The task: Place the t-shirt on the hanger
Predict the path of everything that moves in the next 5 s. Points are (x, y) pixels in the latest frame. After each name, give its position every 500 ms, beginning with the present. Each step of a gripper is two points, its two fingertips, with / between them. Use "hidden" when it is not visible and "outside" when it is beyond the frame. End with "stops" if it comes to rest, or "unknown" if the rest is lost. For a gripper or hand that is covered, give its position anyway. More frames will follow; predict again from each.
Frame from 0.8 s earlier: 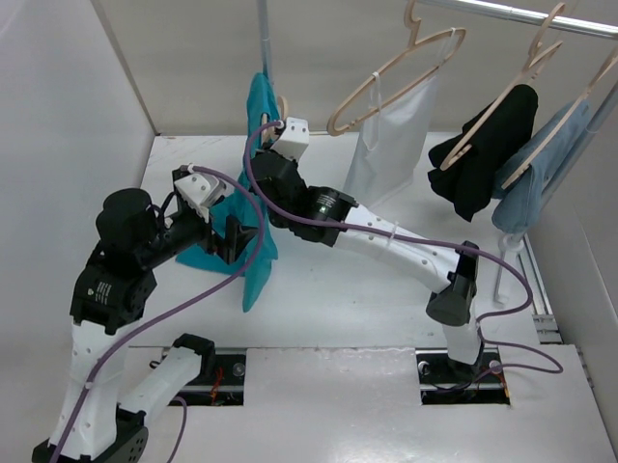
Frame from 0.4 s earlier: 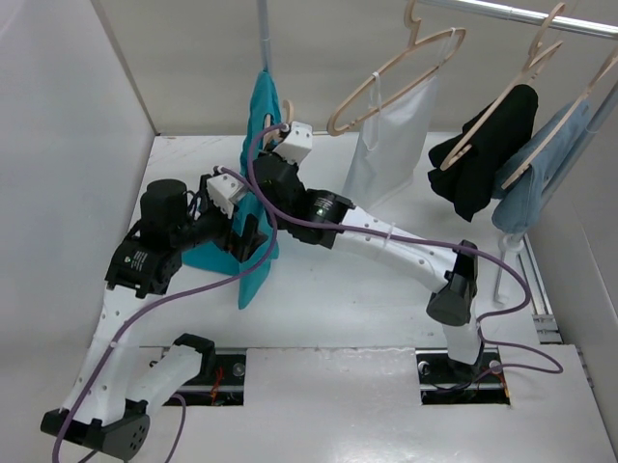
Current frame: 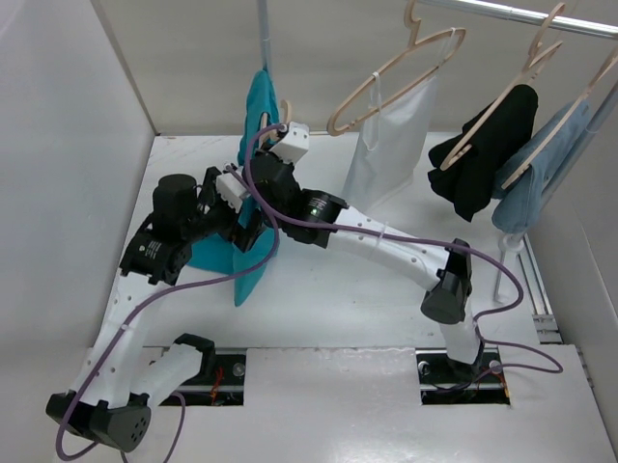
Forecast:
teal t-shirt: (245, 201) (247, 202) (253, 213) (260, 219) (265, 196) (275, 150) (304, 110) (320, 96) (319, 99) (315, 102) (315, 102)
beige plastic hanger: (261, 145) (265, 149) (275, 163) (277, 170) (278, 139) (286, 82) (311, 34) (325, 18) (327, 23) stops
robot's left gripper: (238, 196)/(267, 226) (246, 211)/(250, 214) (243, 217)/(246, 219) (246, 224)/(249, 225) (248, 217)/(251, 219) (255, 149)/(258, 150) (274, 86)/(277, 88) (288, 73)/(291, 74) (285, 87)/(293, 91) (248, 59)/(289, 80) (147, 159)/(191, 153)
robot's right gripper: (255, 159)/(256, 159) (252, 159)/(253, 159) (243, 167)/(264, 169) (240, 184)/(276, 176) (261, 192)/(296, 173) (297, 211)/(328, 183) (301, 210)/(331, 180) (302, 209)/(332, 179) (304, 209)/(334, 179) (307, 216)/(336, 186) (349, 271)/(376, 253)

